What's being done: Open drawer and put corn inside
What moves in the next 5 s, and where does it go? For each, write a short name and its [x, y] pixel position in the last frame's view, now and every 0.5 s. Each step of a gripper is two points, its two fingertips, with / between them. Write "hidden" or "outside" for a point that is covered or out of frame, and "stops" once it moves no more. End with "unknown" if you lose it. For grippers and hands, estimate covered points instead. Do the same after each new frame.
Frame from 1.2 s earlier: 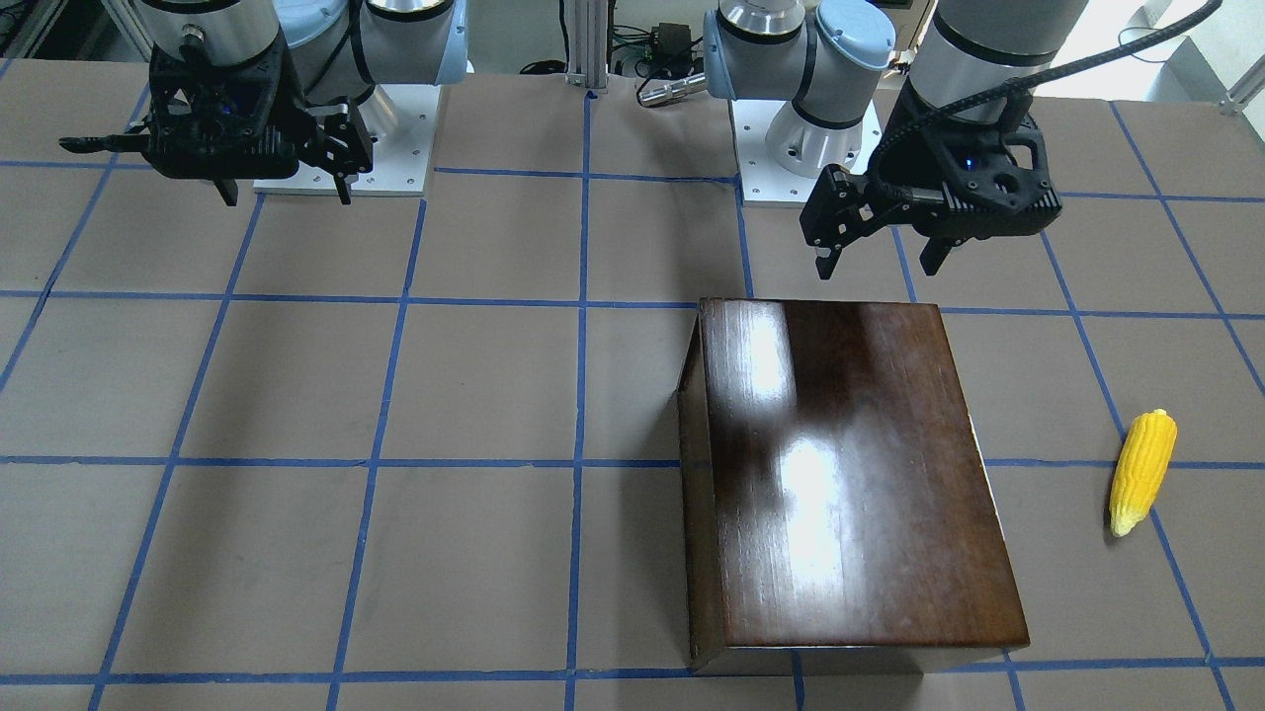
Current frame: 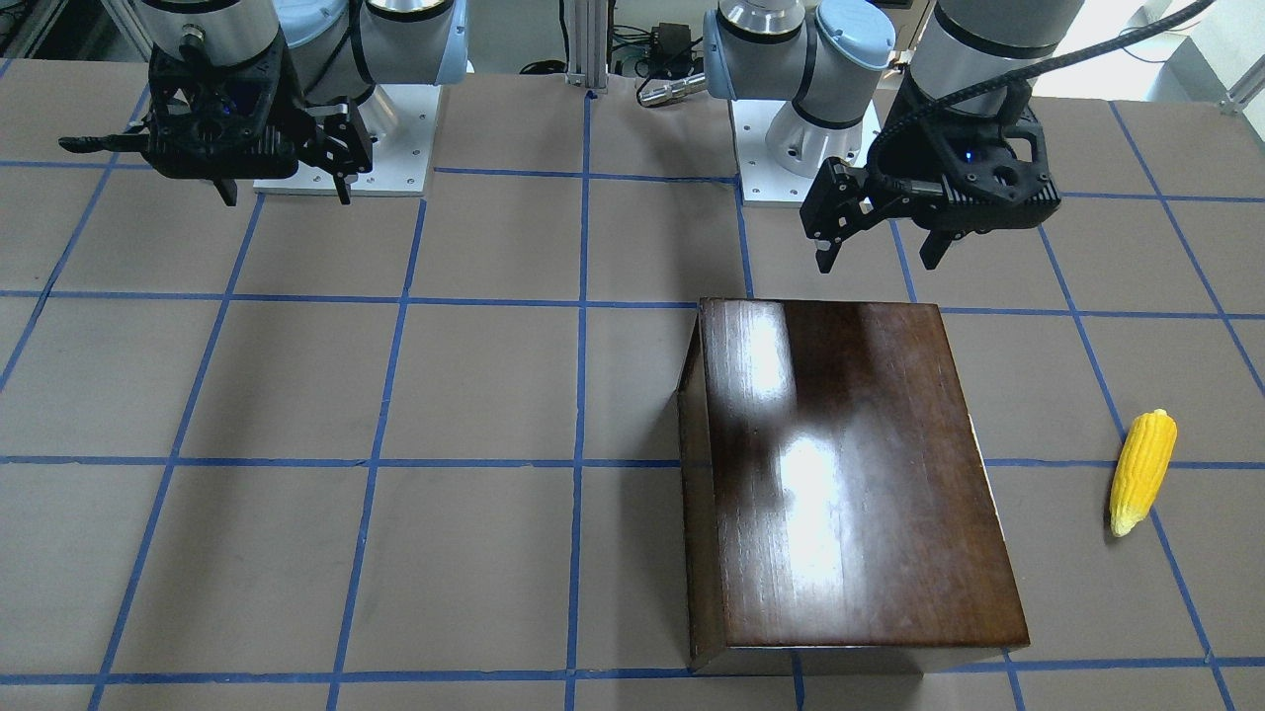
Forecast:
robot's left gripper: [919, 266]/[824, 269] [934, 273]/[839, 275] [1067, 291]/[975, 296] [1180, 307]/[1093, 308] [1166, 374]/[1088, 374] [1132, 431]/[1062, 432] [1081, 462]/[1021, 456] [1042, 472]/[987, 460] [1022, 478]/[966, 464] [1010, 486]/[957, 473] [1006, 487]/[955, 475]

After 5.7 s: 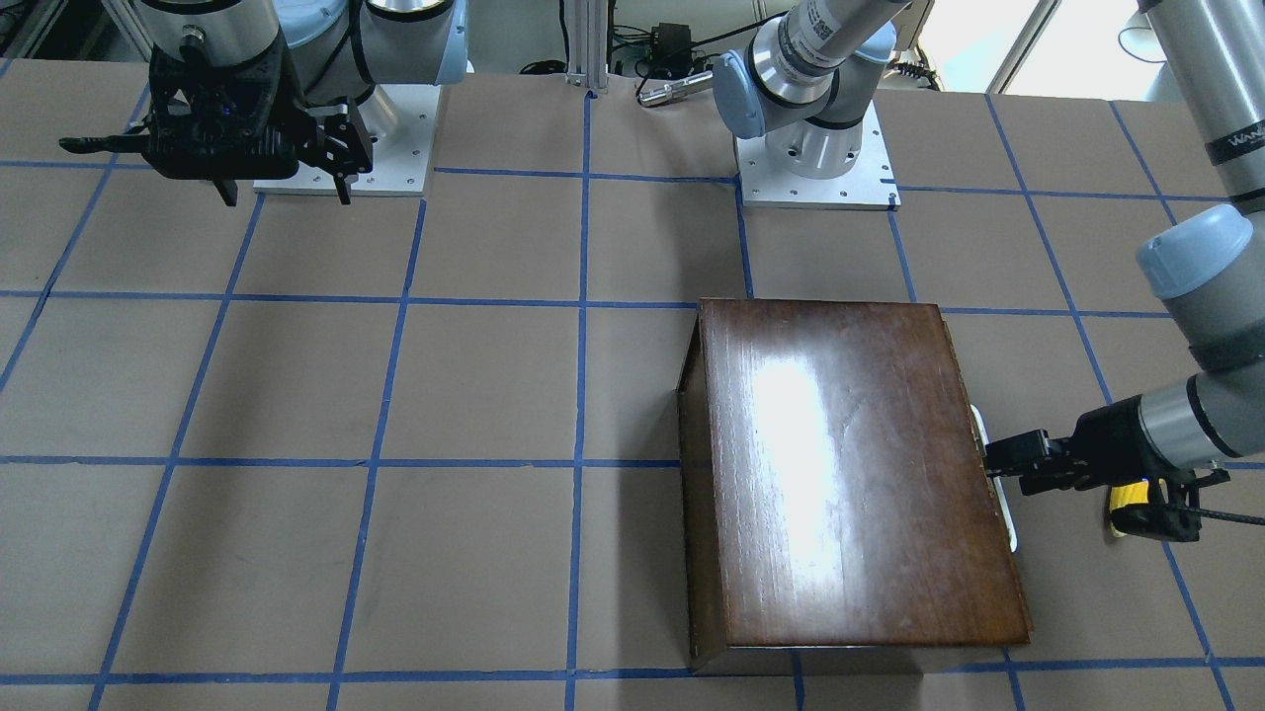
wooden drawer with pale interior: [913, 480] [937, 480] [960, 480] [978, 480] [995, 480] [1010, 480] stops
robot's left gripper: [1017, 486]/[967, 475] [1042, 479]/[994, 471] [1063, 472]/[1016, 468] [1085, 465]/[1041, 463] [1099, 461]/[1056, 461] [1104, 459]/[1062, 459] [1111, 457]/[1069, 458] [1138, 453]/[1094, 453] [1209, 440]/[1147, 438] [1229, 455]/[1158, 445] [1201, 469]/[1136, 457]

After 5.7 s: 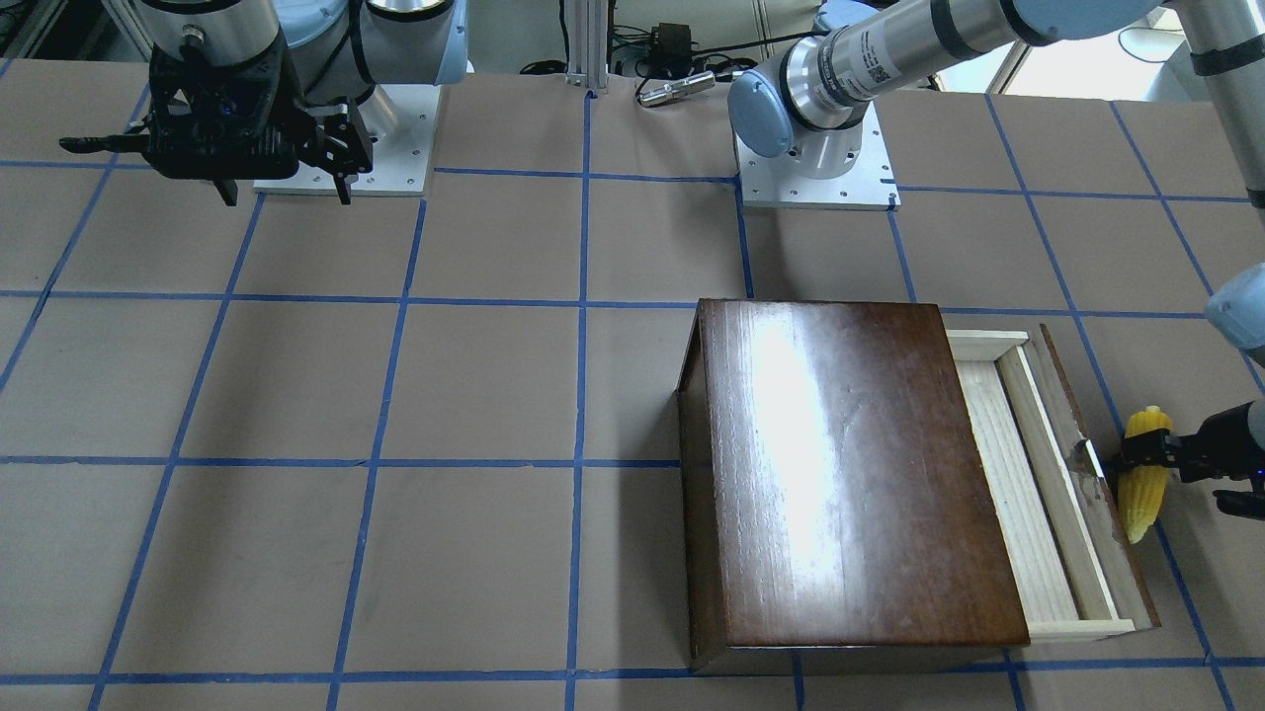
yellow corn cob: [1142, 472] [1151, 477] [1158, 480] [1161, 480] [1192, 469] [1181, 460] [1128, 455] [1080, 456] [1044, 468] [1013, 478] [1019, 479]
robot's left gripper: [1177, 475]/[1116, 464] [1174, 476]/[1116, 467] [1154, 475]/[1129, 471] [1152, 475]/[1132, 472] [1184, 470]/[1163, 467] [1210, 442]/[1187, 439] [1146, 436]/[1122, 436] [1067, 445]/[1043, 447] [1073, 442]/[1021, 447] [1094, 437]/[1014, 444] [1056, 412]/[969, 421]

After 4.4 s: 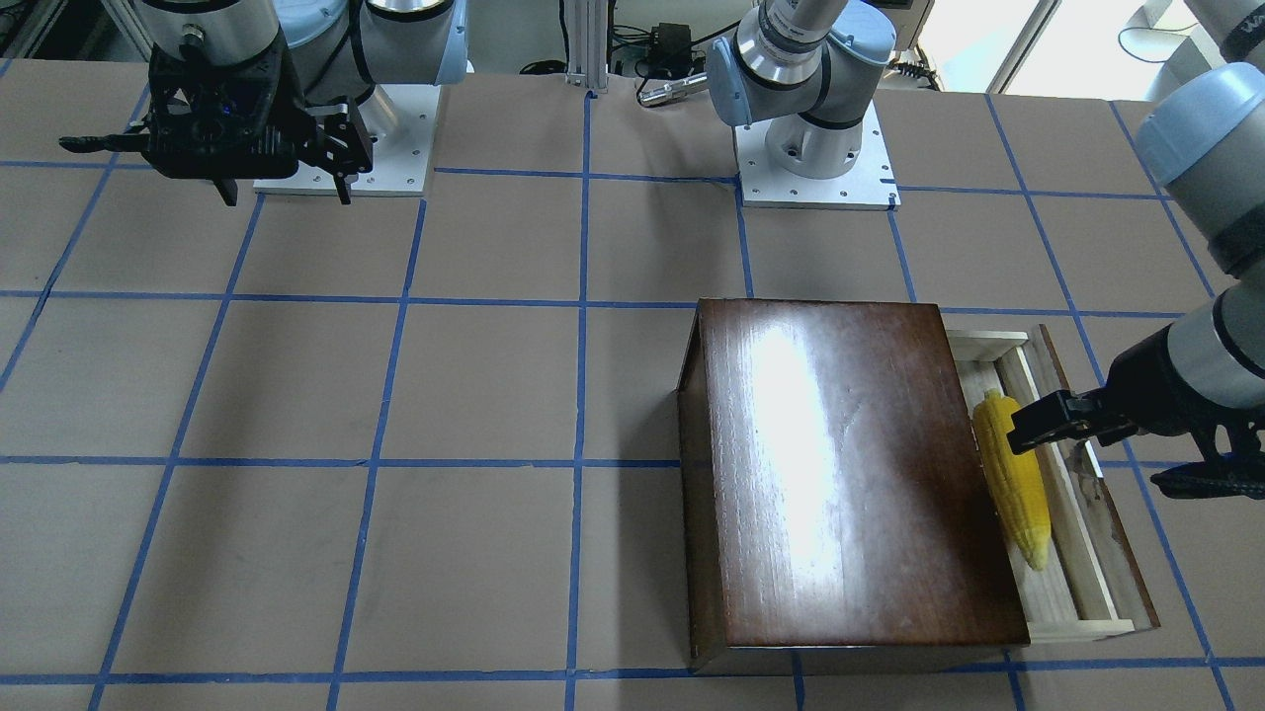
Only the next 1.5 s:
robot's left gripper: [1093, 437]/[1013, 444] [1070, 418]/[984, 428] [953, 345]/[858, 347] [894, 268]/[801, 266]

